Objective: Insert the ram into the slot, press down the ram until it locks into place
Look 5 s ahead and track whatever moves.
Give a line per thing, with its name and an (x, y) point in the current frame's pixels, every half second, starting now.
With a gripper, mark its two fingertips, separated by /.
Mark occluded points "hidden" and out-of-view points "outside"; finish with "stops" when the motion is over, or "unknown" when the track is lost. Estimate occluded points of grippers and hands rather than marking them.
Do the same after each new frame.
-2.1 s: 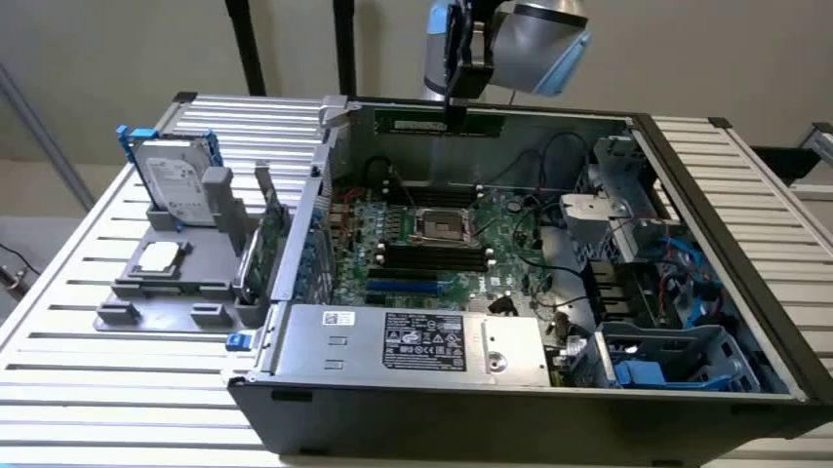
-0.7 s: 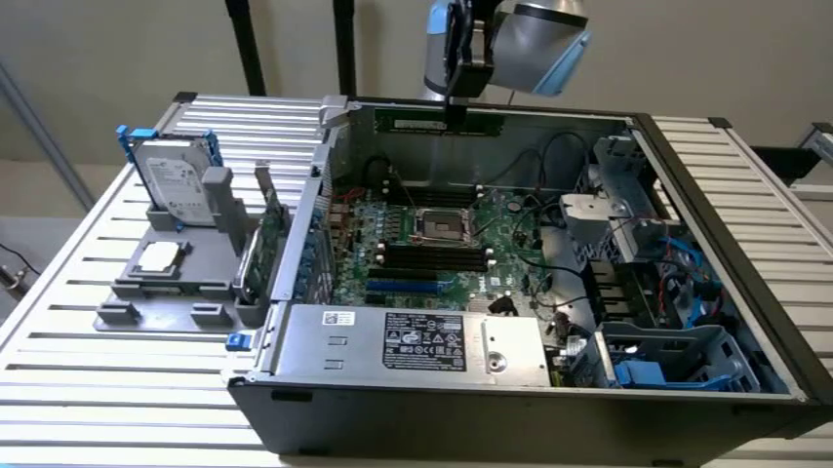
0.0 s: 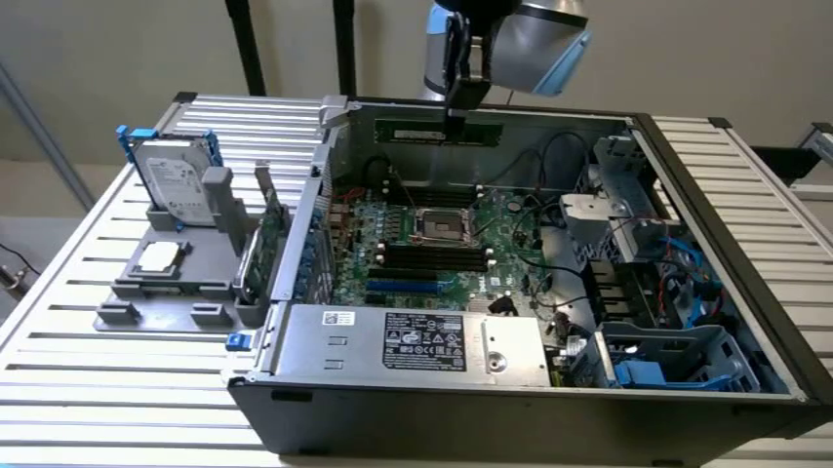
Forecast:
green RAM stick: (437, 133) (439, 140) (441, 147) (442, 153) (443, 164) (444, 175) (445, 186) (445, 195) (445, 201) (445, 208) (444, 216)
gripper: (460, 120)/(461, 121) (460, 127)/(460, 128) (461, 133)/(462, 135) (462, 140)/(462, 142) (463, 149)/(463, 150) (463, 160)/(464, 161) (464, 170)/(464, 171) (463, 177)/(463, 179) (462, 184)/(462, 186) (461, 191)/(461, 192) (461, 198)/(461, 200)

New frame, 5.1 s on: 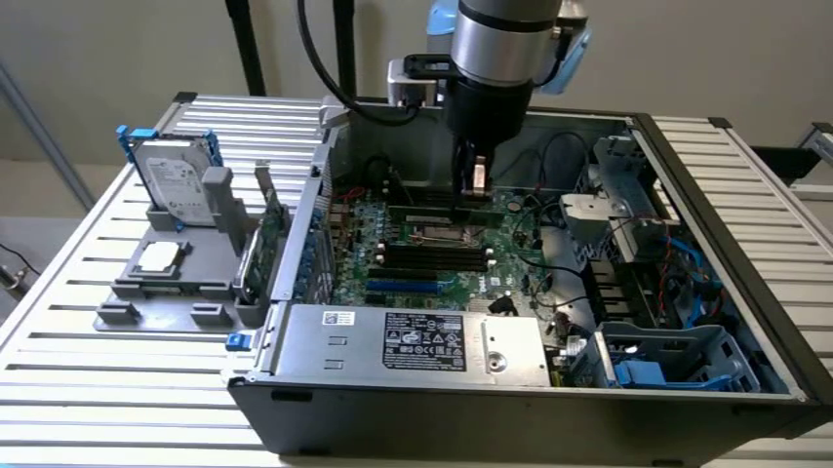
green RAM stick: (444, 217) (443, 222) (442, 227) (441, 231) (440, 236) (439, 240) (438, 244) (437, 248) stops
gripper: (461, 200)/(461, 201) (459, 205)/(460, 207) (458, 211)/(458, 212) (456, 215)/(456, 217) (453, 218)/(453, 220) (451, 221)/(452, 223) (450, 225)/(450, 226) (449, 229)/(449, 231) stops

